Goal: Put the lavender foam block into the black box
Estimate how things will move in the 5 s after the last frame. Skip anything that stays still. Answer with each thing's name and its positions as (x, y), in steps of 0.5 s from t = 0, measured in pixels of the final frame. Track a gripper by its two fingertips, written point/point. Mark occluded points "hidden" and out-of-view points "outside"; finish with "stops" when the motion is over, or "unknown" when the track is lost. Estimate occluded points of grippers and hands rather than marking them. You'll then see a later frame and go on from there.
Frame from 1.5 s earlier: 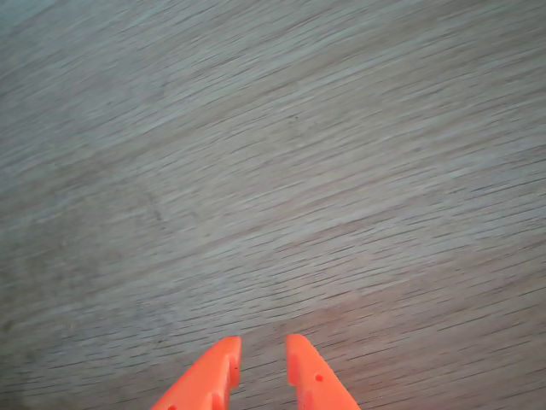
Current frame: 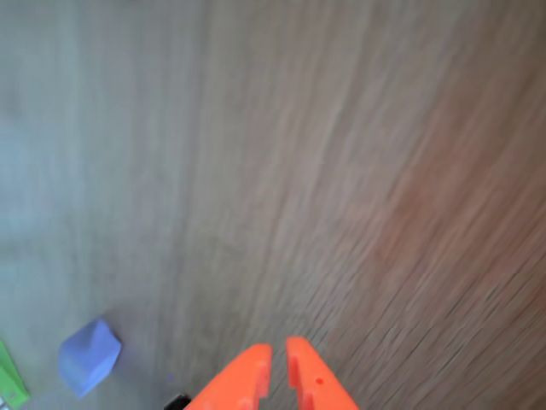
lavender foam block: (90, 357) (119, 344) (149, 330) (156, 286) (149, 221) (180, 218) (238, 257) (284, 285) (281, 273) (278, 261) (275, 241)

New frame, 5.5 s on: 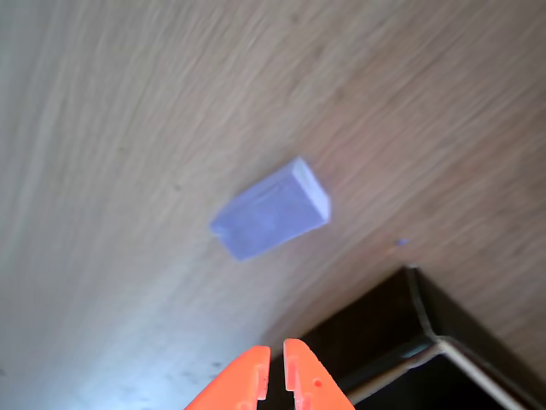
lavender foam block: (272, 209) (290, 185) (306, 165) (311, 166) (315, 187) (321, 197) (324, 202) (290, 222) (245, 245) (239, 254) (257, 255)
orange gripper: (267, 347)/(287, 340) (267, 347)/(287, 340) (267, 347)/(287, 340) (267, 347)/(287, 340) (267, 347)/(287, 340) (251, 346)/(287, 340) (170, 341)/(287, 339) (122, 345)/(287, 339) (83, 350)/(287, 338) (62, 355)/(288, 339) (52, 358)/(288, 340)

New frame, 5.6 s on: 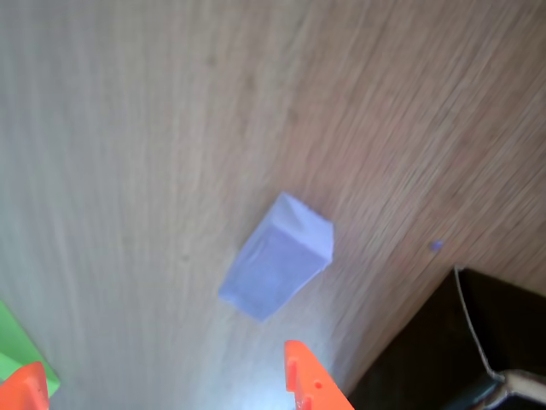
lavender foam block: (278, 256) (256, 258) (234, 260) (217, 266) (222, 292) (227, 318) (225, 330) (222, 340) (226, 342) (242, 336) (258, 329)
orange gripper: (40, 362)/(288, 341) (36, 362)/(288, 340) (31, 363)/(288, 340) (28, 363)/(288, 339) (31, 362)/(288, 339) (34, 361)/(288, 339) (38, 360)/(288, 339) (41, 359)/(288, 338) (66, 355)/(289, 338) (125, 347)/(289, 338) (184, 339)/(290, 338)

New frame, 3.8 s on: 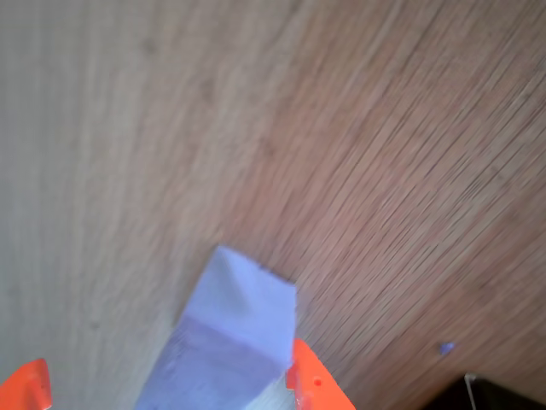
lavender foam block: (220, 345) (236, 338) (252, 332) (265, 327) (265, 328) (266, 329) (266, 327) (278, 302) (293, 272) (302, 255) hidden
orange gripper: (43, 359)/(288, 338) (101, 351)/(289, 338) (160, 342)/(290, 338) (208, 336)/(290, 339) (209, 338)/(291, 340) (210, 339)/(292, 341) (210, 337)/(292, 339) (225, 339)/(291, 339) (244, 342)/(290, 338) (259, 346)/(290, 339) (267, 349)/(288, 343)

